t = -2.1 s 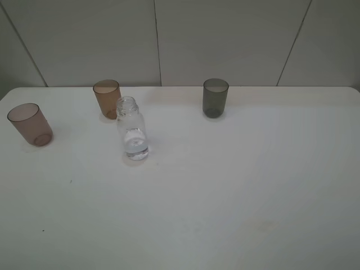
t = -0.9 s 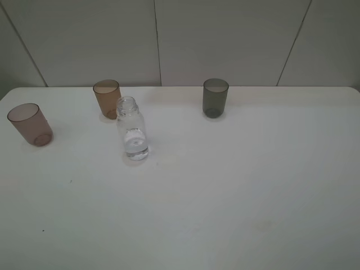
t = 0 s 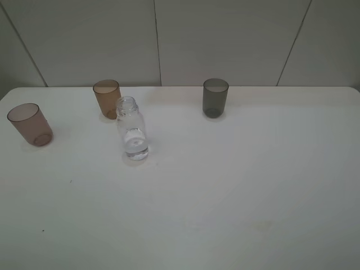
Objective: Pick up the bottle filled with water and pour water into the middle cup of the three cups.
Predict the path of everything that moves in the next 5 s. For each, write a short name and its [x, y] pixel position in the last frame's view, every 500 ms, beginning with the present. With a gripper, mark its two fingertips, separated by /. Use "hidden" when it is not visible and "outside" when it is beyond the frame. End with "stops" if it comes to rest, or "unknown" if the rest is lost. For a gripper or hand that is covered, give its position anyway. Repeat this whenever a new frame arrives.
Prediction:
clear plastic bottle: [133, 129] [133, 129] [133, 129] [133, 129] [133, 129] [133, 129] [133, 129] [133, 129] [134, 128] [136, 128] [139, 124]
black robot gripper: outside outside outside [113, 147]/[79, 132] [123, 148]/[88, 133] [132, 145]/[98, 131] [139, 142]/[107, 128] [150, 140]/[117, 127] [157, 137]/[124, 125] [159, 132]/[126, 121] [161, 123]/[129, 113]

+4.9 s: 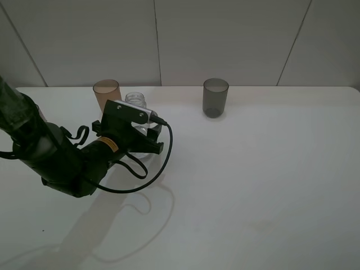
clear plastic bottle: [139, 126] [138, 118] [137, 111] [125, 90] [94, 71] [75, 68] [59, 66] [45, 65] [52, 68] [55, 68] [57, 68]
black robot gripper: [161, 125]/[129, 115] [160, 118]/[129, 108] [158, 111]/[130, 102] [149, 92]/[121, 79] [112, 71]/[91, 51] [93, 70]/[75, 47] [78, 73]/[63, 49] [64, 76]/[51, 51] [70, 81]/[60, 56] [72, 82]/[65, 56] [71, 82]/[68, 56]

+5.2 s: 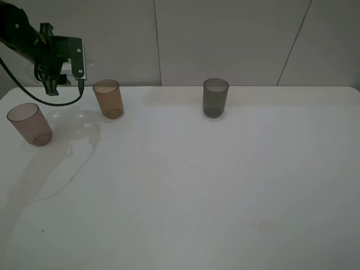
clear plastic bottle: [58, 69] [60, 68] [66, 67] [68, 66] [70, 66] [69, 65] [68, 63] [67, 61] [66, 58] [67, 56] [68, 54]
black robot gripper: [71, 83]/[69, 57] [71, 83]/[70, 56] [77, 82]/[78, 55] [77, 82]/[80, 55] [77, 83]/[82, 55] [75, 81]/[81, 54] [73, 80]/[80, 53] [72, 79]/[80, 52] [70, 77]/[81, 50] [70, 74]/[83, 48] [70, 73]/[85, 47]

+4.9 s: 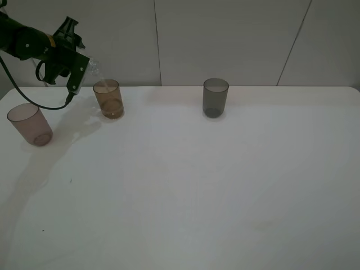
clear plastic bottle: [67, 55] [69, 53] [69, 52] [71, 50] [71, 48] [72, 41] [73, 35] [76, 28] [132, 34] [151, 80] [154, 109]
black robot gripper: [70, 73]/[84, 47] [70, 71]/[86, 45] [70, 70]/[87, 44] [70, 67]/[88, 41] [71, 65]/[90, 39] [75, 59]/[88, 31] [80, 52]/[87, 23] [87, 45]/[87, 16] [152, 38]/[127, 22] [171, 86]/[145, 73] [173, 112]/[146, 99]

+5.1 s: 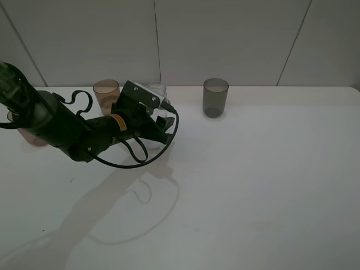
black robot gripper: [174, 119]/[146, 106] [177, 119]/[139, 103] [175, 87]/[131, 72] [150, 56]/[99, 41] [105, 46]/[48, 27] outside outside outside outside outside outside

